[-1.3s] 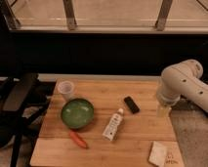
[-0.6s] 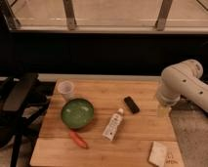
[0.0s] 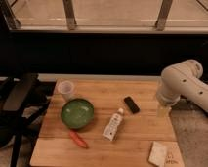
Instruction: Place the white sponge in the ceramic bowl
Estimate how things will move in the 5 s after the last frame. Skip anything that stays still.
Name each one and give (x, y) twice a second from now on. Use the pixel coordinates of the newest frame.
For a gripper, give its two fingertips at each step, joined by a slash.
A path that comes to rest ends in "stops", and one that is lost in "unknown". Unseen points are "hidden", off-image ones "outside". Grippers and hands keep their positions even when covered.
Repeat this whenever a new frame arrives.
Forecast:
robot's right gripper: (160, 118)/(155, 99) (160, 118)/(155, 99) (161, 122)/(155, 102) (162, 127)/(155, 108) (162, 132)/(155, 112) (163, 134)/(153, 115) (171, 139)/(151, 123) (168, 141)/(150, 125) (167, 144)/(150, 127) (166, 145)/(150, 129) (166, 146)/(149, 130)

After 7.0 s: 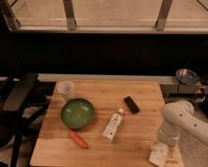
white sponge: (158, 154) (158, 154) (158, 154) (158, 154) (155, 152) (150, 149) (146, 145) (141, 142) (136, 138) (132, 135) (127, 131)
robot's right gripper: (171, 158)/(151, 149) (174, 158)/(147, 147) (175, 161)/(149, 150) (170, 159)/(150, 151) (168, 159)/(150, 151) (164, 157)/(154, 153) (163, 157)/(155, 153) (161, 150)/(157, 148) (157, 142)/(154, 141) (151, 132)/(148, 130) (144, 126)/(141, 125)

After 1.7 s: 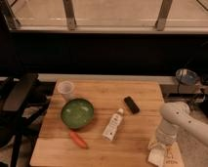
white sponge: (158, 154) (153, 151) (148, 147) (144, 144) (139, 140) (134, 137) (130, 134) (125, 130) (120, 127) (116, 123) (111, 120)
robot's right gripper: (168, 159)/(150, 151) (166, 158)/(152, 152) (164, 157)/(154, 153) (161, 156)/(157, 154) (160, 147)/(156, 145) (156, 138)/(153, 137) (148, 128)/(145, 127) (141, 125)/(137, 124) (131, 123)/(128, 122) (122, 122)/(118, 121) (111, 120)/(108, 120)

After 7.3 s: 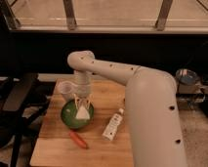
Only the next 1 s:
robot's right gripper: (85, 112)/(82, 112) (86, 111)/(77, 111) (89, 110)/(73, 111)

